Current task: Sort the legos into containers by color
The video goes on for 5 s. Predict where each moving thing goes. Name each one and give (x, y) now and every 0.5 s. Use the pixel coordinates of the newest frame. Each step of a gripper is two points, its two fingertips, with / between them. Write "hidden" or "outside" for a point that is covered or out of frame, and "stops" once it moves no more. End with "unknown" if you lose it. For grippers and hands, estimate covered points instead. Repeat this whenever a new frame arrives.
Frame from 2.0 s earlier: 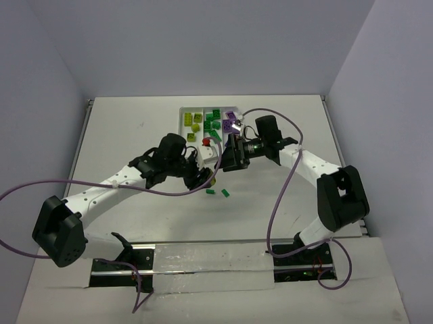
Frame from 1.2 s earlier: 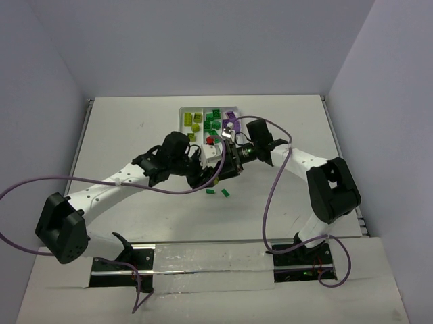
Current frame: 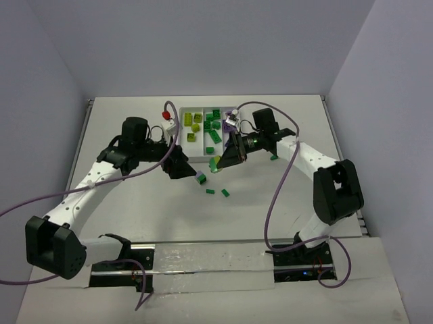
lime square brick: (216, 161) (213, 166) (211, 169) (210, 170) (222, 156) (238, 136) (242, 136) (237, 136) hidden hidden (196, 152)
wide green brick: (214, 165) (209, 171) (207, 174) (206, 176) (205, 163) (202, 145) hidden (210, 143) stops
robot's left gripper: (189, 160)/(197, 172) (200, 168)/(200, 173) (205, 172)/(204, 177) (207, 175)/(207, 178) (201, 179)/(201, 182) (199, 148)/(203, 150) (206, 134)/(211, 135) (197, 122)/(213, 126) (131, 110)/(152, 111) (138, 140)/(157, 144) (139, 141)/(158, 145)
robot's right gripper: (216, 166)/(217, 167) (214, 171)/(214, 169) (211, 176)/(211, 173) (210, 178)/(210, 175) (219, 164)/(220, 161) (237, 141)/(241, 138) (240, 142)/(245, 139) (236, 142)/(242, 139) (199, 142)/(205, 138) (190, 141)/(198, 136) (197, 155)/(209, 148)

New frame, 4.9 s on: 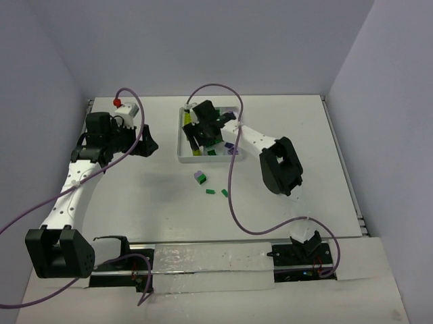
light purple brick: (198, 175) (198, 175) hidden hidden (202, 184) (195, 175) stops
robot's left gripper: (139, 141)/(158, 145) (140, 141)/(158, 146) (140, 141)/(158, 146) (141, 143)/(159, 148) (152, 151)/(167, 153) (178, 166)/(185, 164) (190, 171)/(194, 169) (194, 169)/(195, 168) (194, 171)/(198, 168) (197, 172)/(200, 170) (198, 173)/(200, 171)
robot's right gripper: (192, 149)/(204, 142) (205, 172)/(216, 164) (199, 183)/(210, 174) (197, 181)/(204, 175) (203, 186)/(208, 181) (198, 176)/(201, 169) (196, 179)/(200, 172) (197, 177)/(201, 170) stops

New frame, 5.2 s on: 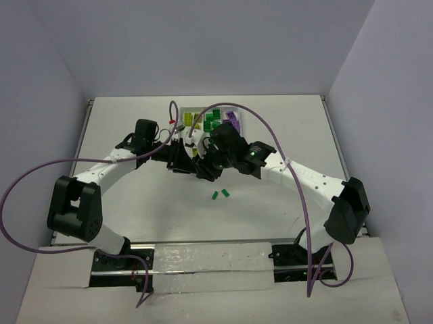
light purple brick: (194, 173) (180, 148) (170, 135) (168, 135) (168, 135) (170, 133) hidden hidden (226, 135) stops
robot's left gripper: (197, 172)/(199, 170) (174, 140)/(176, 139) (167, 136)/(171, 136) (166, 137)/(170, 137) (166, 137)/(170, 137) (180, 137)/(185, 137) (219, 141)/(225, 142) (227, 135)/(234, 136) (224, 125)/(237, 128) (184, 105)/(199, 109) (177, 129)/(189, 131)
robot's right gripper: (198, 175)/(201, 168) (205, 176)/(209, 168) (208, 145)/(214, 140) (212, 136)/(218, 132) (206, 133)/(218, 127) (216, 124)/(236, 117) (268, 134)/(290, 130) (275, 145)/(296, 142) (278, 150)/(297, 147) (270, 159)/(287, 156) (266, 160)/(280, 154)

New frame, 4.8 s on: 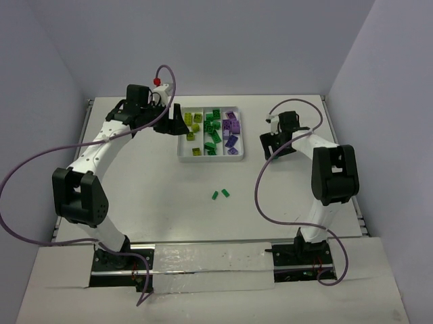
green sloped piece: (275, 157) (275, 157) hidden hidden hidden (208, 141) stops
robot's left gripper: (176, 128)/(189, 131) (176, 128)/(188, 131) (175, 128)/(187, 131) (171, 131)/(183, 132) (154, 133)/(166, 132) (152, 143)/(165, 147) (171, 157)/(177, 170) (208, 180)/(203, 196) (216, 187)/(210, 201) (218, 188)/(212, 202) (217, 193)/(214, 200)
robot's right gripper: (266, 158)/(282, 153) (268, 159)/(278, 155) (269, 159)/(276, 156) (256, 149)/(262, 146) (212, 126)/(218, 122) (205, 141)/(217, 133) (217, 135)/(233, 127) (261, 145)/(281, 139) (275, 150)/(295, 145) (275, 154)/(295, 149) (275, 156)/(294, 151)

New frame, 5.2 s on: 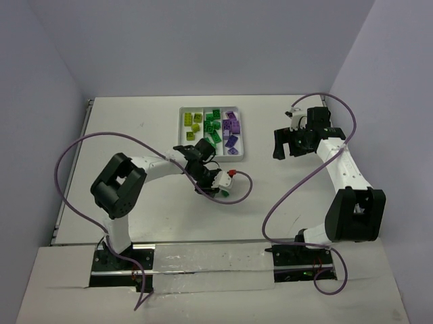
robot's left gripper: (216, 191)/(214, 198) (206, 138)/(208, 144) (209, 130)/(211, 136) (208, 126)/(214, 136) (175, 108)/(182, 115) (169, 127)/(175, 133) (169, 127)/(174, 134) (169, 126)/(174, 132) (169, 127)/(174, 133) (165, 128)/(173, 134) (159, 125)/(172, 129)
robot's right gripper: (274, 156)/(293, 151) (273, 157)/(292, 151) (273, 157)/(292, 151) (268, 165)/(284, 154) (237, 181)/(235, 160) (228, 194)/(218, 177) (230, 201)/(220, 184) (229, 203)/(221, 188) (228, 200)/(223, 192) (212, 170)/(210, 163) (209, 150)/(210, 143)

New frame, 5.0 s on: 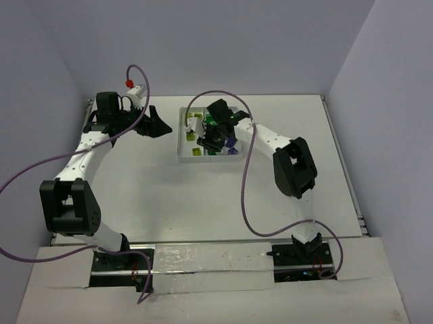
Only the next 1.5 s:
robot's left gripper: (159, 125)/(172, 129) (159, 128)/(172, 131) (152, 129)/(167, 130) (131, 135)/(150, 135)
robot's right gripper: (209, 150)/(210, 143) (214, 138)/(216, 131) (209, 139)/(218, 122) (263, 128)/(285, 119)

